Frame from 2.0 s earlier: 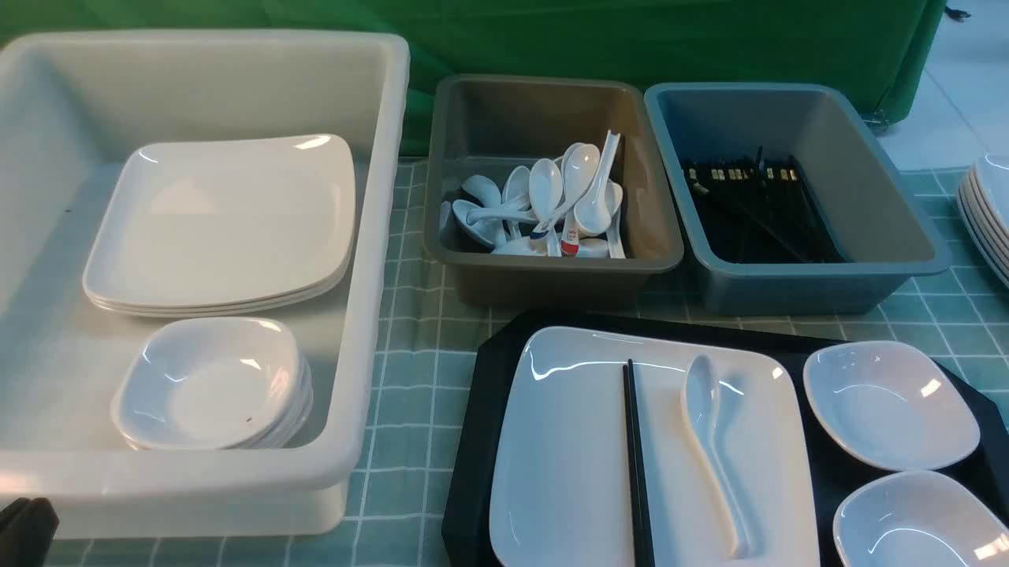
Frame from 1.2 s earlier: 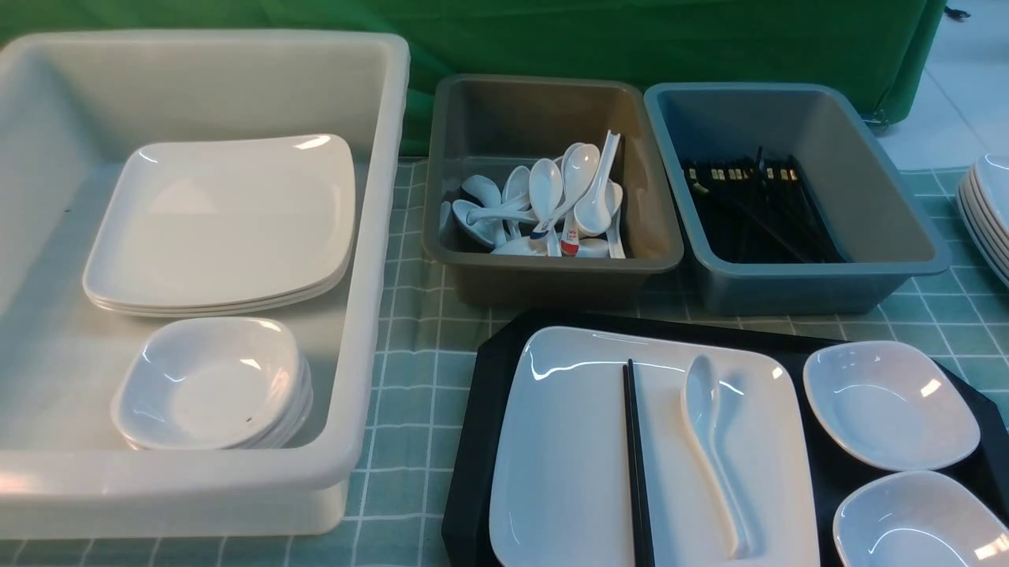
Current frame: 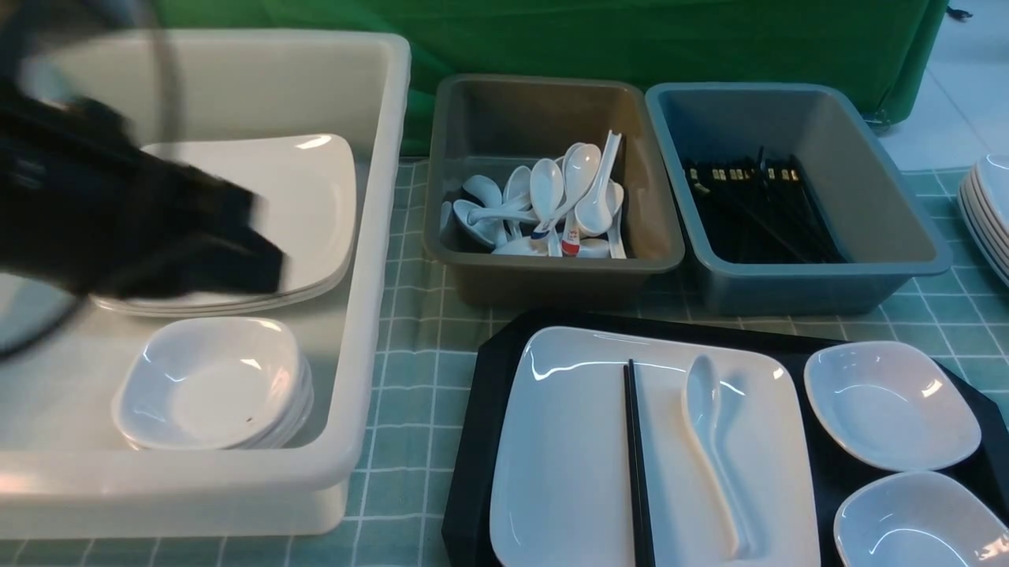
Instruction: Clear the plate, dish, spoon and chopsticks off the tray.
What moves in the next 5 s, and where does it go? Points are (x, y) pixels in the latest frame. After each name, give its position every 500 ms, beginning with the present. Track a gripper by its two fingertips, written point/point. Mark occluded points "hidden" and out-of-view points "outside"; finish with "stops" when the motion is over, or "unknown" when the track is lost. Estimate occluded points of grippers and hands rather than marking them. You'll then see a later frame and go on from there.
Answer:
black chopsticks: (638, 469) (638, 469) (638, 469) (638, 469) (638, 469) (654, 447) (715, 309) (787, 213) (778, 214) (769, 216) (768, 216)
white soup spoon: (713, 447) (713, 447) (713, 447) (713, 447) (713, 447) (713, 447) (713, 447) (713, 447) (713, 447) (713, 447) (658, 276)
robot's left gripper: (299, 293)/(299, 293) (600, 510)/(613, 516) (617, 474)/(663, 498) (443, 394)/(445, 394) (328, 480)/(330, 480) (332, 462)/(334, 462) (399, 412)/(400, 412) (442, 413)/(443, 413) (543, 422)/(545, 422) (466, 405)/(467, 405) (386, 366)/(387, 366)
robot's right gripper: outside outside outside (799, 472)/(813, 467) (614, 554)/(670, 529) (634, 521)/(651, 514) (832, 138)/(851, 139) (769, 147)/(823, 149) (882, 284)/(890, 283) (693, 513)/(745, 481) (685, 419)/(695, 415)

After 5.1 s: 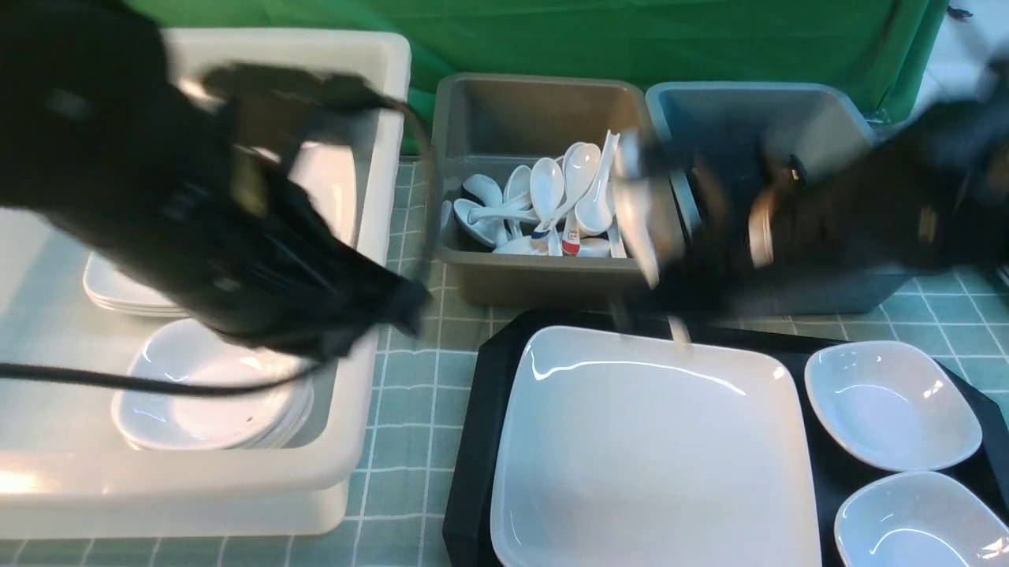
white soup spoon: (645, 233) (549, 195) stops
small white dish: (924, 534) (924, 534) (924, 534) (924, 534) (924, 534) (921, 468) (919, 403) (613, 182) (382, 247) (192, 373) (207, 375)
robot's left gripper: (340, 337)/(342, 338) (258, 311)/(260, 311) (453, 418)/(454, 418) (533, 504)/(566, 517) (563, 473)/(564, 473) (425, 368)/(426, 368) (219, 263)/(221, 263) outside outside outside outside
robot's right gripper: (652, 303)/(661, 299) (551, 142)/(591, 132) (710, 102)/(712, 101) outside outside outside (899, 523)/(907, 518) (613, 168)/(620, 163) (182, 261)/(188, 254) (158, 389)/(192, 338) (506, 106)/(515, 97)

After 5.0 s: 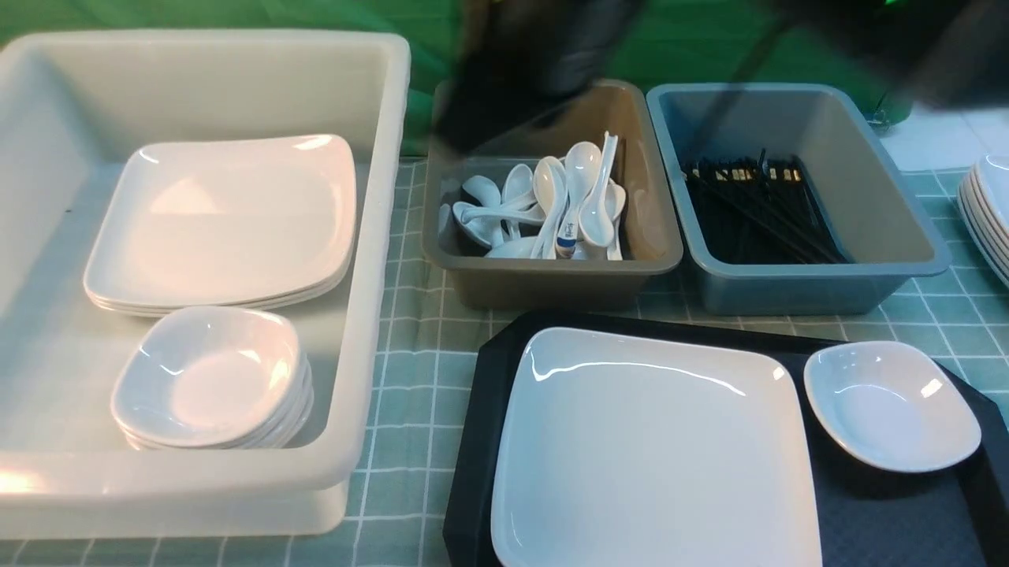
small white dish: (892, 405) (892, 405) (892, 405) (848, 312) (523, 173) (242, 280) (207, 374) stops
white square plate: (654, 460) (654, 460) (654, 460) (663, 459) (665, 458) (665, 458) (665, 458) (665, 458) (666, 459) (667, 460) (779, 455)
robot's left gripper: outside (151, 362)/(153, 362) (162, 364)/(164, 364) (158, 364)/(160, 364) (98, 357)/(100, 357) outside outside (184, 403)/(185, 403) (414, 477)/(416, 478) (424, 467)/(426, 467) (520, 479)/(522, 479)
robot's right gripper: (506, 106)/(515, 97) (883, 438)/(942, 411) (836, 464)/(888, 434) (855, 383)/(862, 378) (452, 105)/(460, 98) (159, 310)/(166, 301) (202, 410)/(245, 336) (812, 161)/(815, 160) (819, 390)/(877, 396) (782, 403)/(805, 404) (910, 429)/(952, 434)

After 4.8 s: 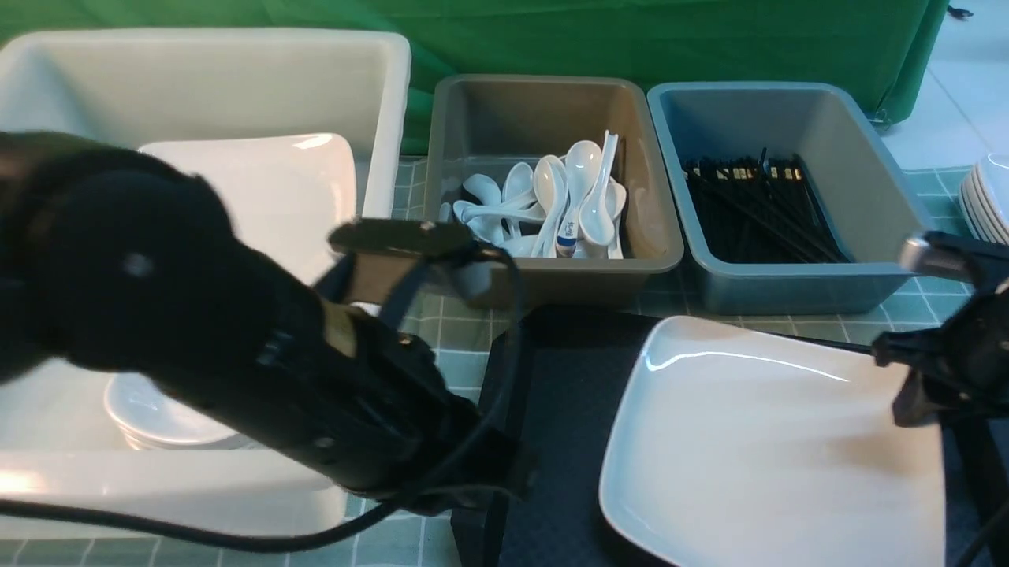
white square plate: (779, 454) (779, 457) (779, 457) (781, 451) (784, 446) (727, 436) (730, 428) (654, 283) (239, 76) (169, 105) (219, 154)
robot's left gripper: (478, 487)/(479, 487) (547, 462)/(579, 470) (588, 501)/(660, 519) (644, 509)/(658, 510) (636, 444)/(640, 445) (594, 383)/(597, 384) (606, 361)/(609, 362) (544, 224)/(548, 224) outside (10, 75)/(12, 72) (109, 153)/(111, 152)
robot's right gripper: (900, 415)/(926, 419) (928, 421)/outside outside outside outside outside outside outside outside stops

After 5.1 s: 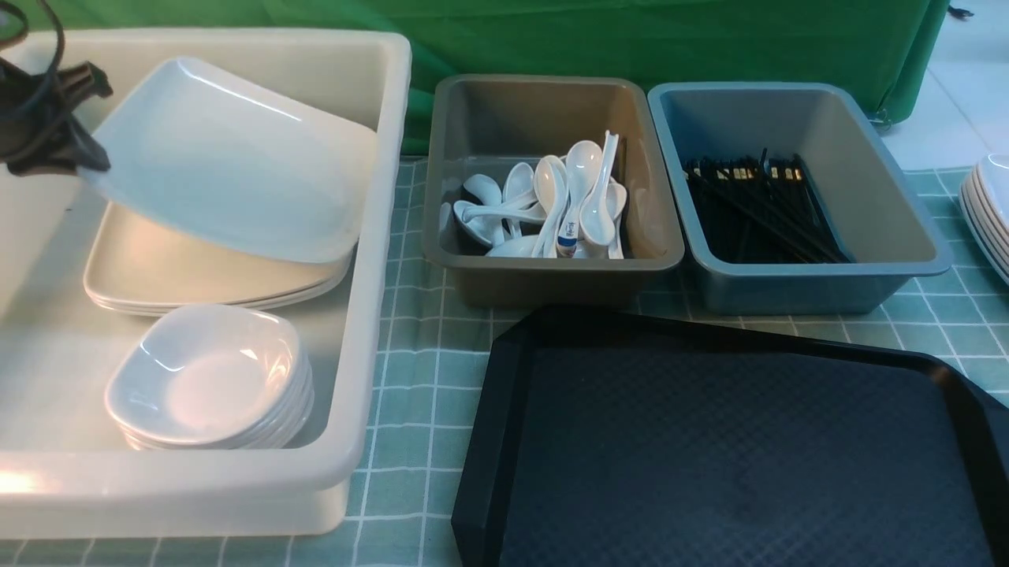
white square plate: (230, 162) (221, 208) stops
robot's left gripper: (95, 164)/(97, 163) (73, 246)/(92, 239) (42, 192)/(85, 179) outside (86, 417)/(87, 418) (58, 460)/(60, 461) outside (19, 512)/(21, 512) stops
robot's right gripper: outside outside (999, 273)/outside outside outside outside outside outside outside outside outside

